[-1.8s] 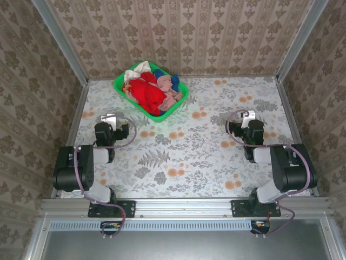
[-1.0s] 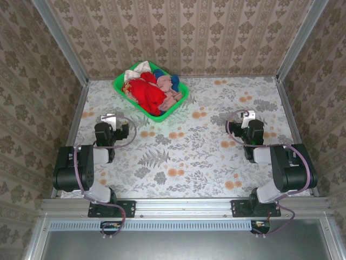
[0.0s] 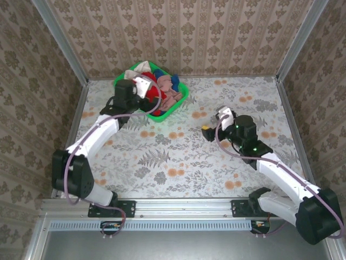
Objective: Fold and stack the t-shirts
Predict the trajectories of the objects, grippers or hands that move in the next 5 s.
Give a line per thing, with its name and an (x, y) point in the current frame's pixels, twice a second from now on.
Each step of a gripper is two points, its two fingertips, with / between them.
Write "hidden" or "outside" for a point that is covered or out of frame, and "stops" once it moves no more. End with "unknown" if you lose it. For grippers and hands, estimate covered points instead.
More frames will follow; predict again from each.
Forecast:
green plastic basket: (151, 92) (151, 92) (145, 93) (122, 93) (107, 90) (110, 87) stops
red teddy bear t-shirt: (146, 93) (146, 93) (140, 94) (119, 94) (105, 91) (107, 88) (108, 87) (110, 88) (111, 88) (112, 80) (111, 70)
pink t-shirt: (165, 93) (165, 93) (160, 92) (136, 88) (122, 84) (124, 82) (124, 81) (124, 81) (124, 81) (122, 86) (120, 87)
blue t-shirt: (159, 88) (159, 88) (153, 88) (127, 87) (111, 85) (112, 82) stops
white t-shirt: (137, 73) (137, 73) (129, 76) (102, 83) (87, 84) (89, 81) (89, 81) (89, 81) (89, 81) hidden hidden
robot's left gripper: (142, 90)/(159, 99) (167, 103)/(178, 108) (171, 110)/(173, 111) (153, 100)/(155, 101) (141, 94)/(144, 94) (141, 89)/(148, 89) (116, 76)/(135, 72) (99, 91)/(115, 81) (112, 88)/(112, 88) (103, 65)/(103, 64) (97, 45)/(97, 45)
robot's right gripper: (204, 125)/(220, 114) (190, 130)/(205, 115) (189, 126)/(205, 111) (183, 121)/(199, 107) (179, 123)/(194, 108) (179, 123)/(193, 109) (179, 122)/(193, 108) (178, 123)/(192, 109) (177, 122)/(192, 108) (175, 122)/(189, 108) (174, 122)/(188, 108)

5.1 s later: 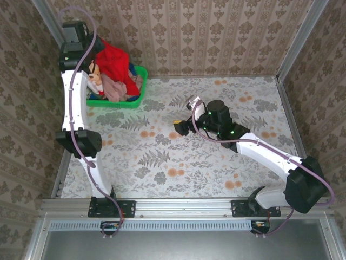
red teddy bear t-shirt: (111, 68) (122, 63) (133, 58) (156, 58) (171, 57) (195, 82) (205, 104) (206, 113) stops
pink t-shirt: (119, 87) (122, 88) (124, 89) (125, 90) (125, 90) (125, 89) (126, 89) (126, 89) (125, 89) (127, 89) (130, 89)
robot's left gripper: (96, 41)/(96, 41) (108, 26)/(108, 26) (135, 23)/(135, 22) (162, 25)/(163, 25) (174, 15)/(175, 15) (197, 25)/(198, 25) (213, 86)/(231, 87) (159, 96)/(177, 90) (150, 109)/(161, 98) (156, 96)/(156, 96) (131, 72)/(131, 72)
robot's right gripper: (174, 121)/(188, 108) (176, 115)/(192, 106) (186, 106)/(204, 104) (202, 106)/(221, 110) (205, 106)/(222, 111) (211, 107)/(228, 112) (228, 115)/(246, 122) (219, 117)/(236, 124) (217, 113)/(233, 120) stops

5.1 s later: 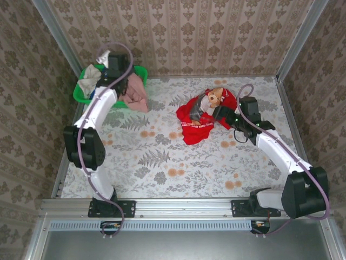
red teddy bear t-shirt: (206, 113) (206, 113) (206, 113) (206, 113) (206, 113) (198, 112) (189, 111) (186, 110) (187, 110) (190, 110) (204, 105)
pink t-shirt: (130, 89) (119, 83) (117, 87) stops
robot's left gripper: (122, 68)/(123, 68) (96, 41)/(96, 41) (88, 57)/(99, 42) (152, 84)/(170, 78) (177, 123)/(193, 118) (187, 127)/(187, 127) (159, 98)/(165, 94) (155, 125)/(172, 117) (150, 134)/(163, 123) (156, 127)/(161, 121) (151, 100)/(151, 100)
robot's right gripper: (216, 112)/(232, 119) (214, 110)/(229, 117) (213, 112)/(229, 119) (226, 108)/(240, 118) (226, 113)/(233, 120) (235, 108)/(235, 108) (242, 98)/(249, 104) (219, 117)/(227, 123) (225, 110)/(225, 110) (232, 100)/(233, 100) (253, 79)/(253, 79)

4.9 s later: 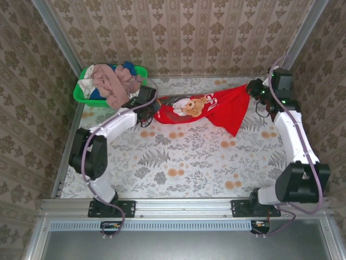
red teddy bear t-shirt: (204, 108) (202, 93) (200, 115) (199, 121) (199, 124) (198, 127) stops
robot's left gripper: (153, 108)/(153, 108) (132, 77)/(132, 77) (136, 87)/(136, 87) (139, 108)/(154, 99) (133, 136)/(137, 131) (136, 140)/(139, 133) (139, 131)/(139, 131) (138, 132)/(138, 132) (138, 131)/(138, 131) (138, 125)/(138, 125) (137, 125)/(137, 125)
robot's right gripper: (249, 85)/(249, 85) (273, 65)/(273, 65) (269, 72)/(269, 72) (242, 93)/(255, 100) (238, 114)/(251, 123) (237, 115)/(249, 124) (239, 122)/(252, 130) (243, 119)/(251, 124) (248, 117)/(248, 117) (246, 116)/(252, 121) (249, 114)/(250, 114)

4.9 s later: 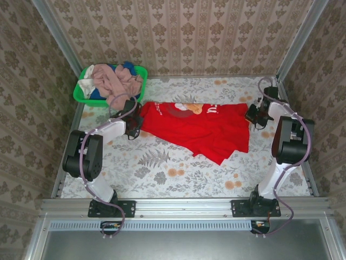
red teddy bear t-shirt: (198, 127) (192, 127) (176, 130) (165, 133) (165, 133) (171, 124) (186, 102) (197, 82) (205, 88) (199, 78) (198, 67)
robot's left gripper: (137, 126)/(137, 126) (129, 102)/(129, 102) (112, 77)/(112, 77) (112, 100)/(112, 99) (113, 104)/(113, 104) (112, 105)/(112, 105) (104, 85)/(104, 85) (96, 52)/(96, 52) (95, 40)/(95, 40) (117, 27)/(117, 27) (115, 31)/(115, 31)
robot's right gripper: (247, 119)/(247, 119) (265, 83)/(265, 83) (271, 59)/(278, 63) (211, 120)/(219, 122) (205, 129)/(211, 130) (206, 128)/(206, 128) (232, 72)/(232, 72) (274, 26)/(274, 26) (294, 16)/(294, 16) (270, 7)/(271, 7) (274, 20)/(274, 20)

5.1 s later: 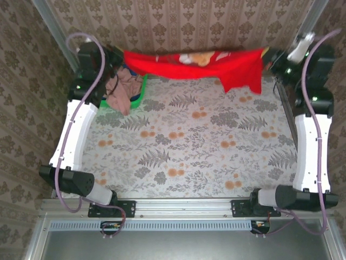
red teddy bear t-shirt: (198, 66) (196, 97) (195, 109) (195, 109) (195, 111) (197, 120) stops
robot's left gripper: (119, 51)/(119, 51) (138, 113)/(138, 113) (131, 128)/(141, 114) (131, 114)/(146, 103) (131, 114)/(146, 103) (134, 119)/(149, 109) (135, 131)/(150, 122) (132, 147)/(139, 140) (136, 141)/(137, 141) stops
robot's right gripper: (265, 52)/(265, 52) (242, 119)/(243, 120) (237, 120)/(249, 126) (221, 147)/(223, 148) (220, 152)/(221, 152) (219, 175)/(223, 175) (222, 153)/(233, 158) (232, 152)/(242, 158) (240, 158)/(247, 163) (234, 158)/(243, 164) (232, 159)/(241, 165)

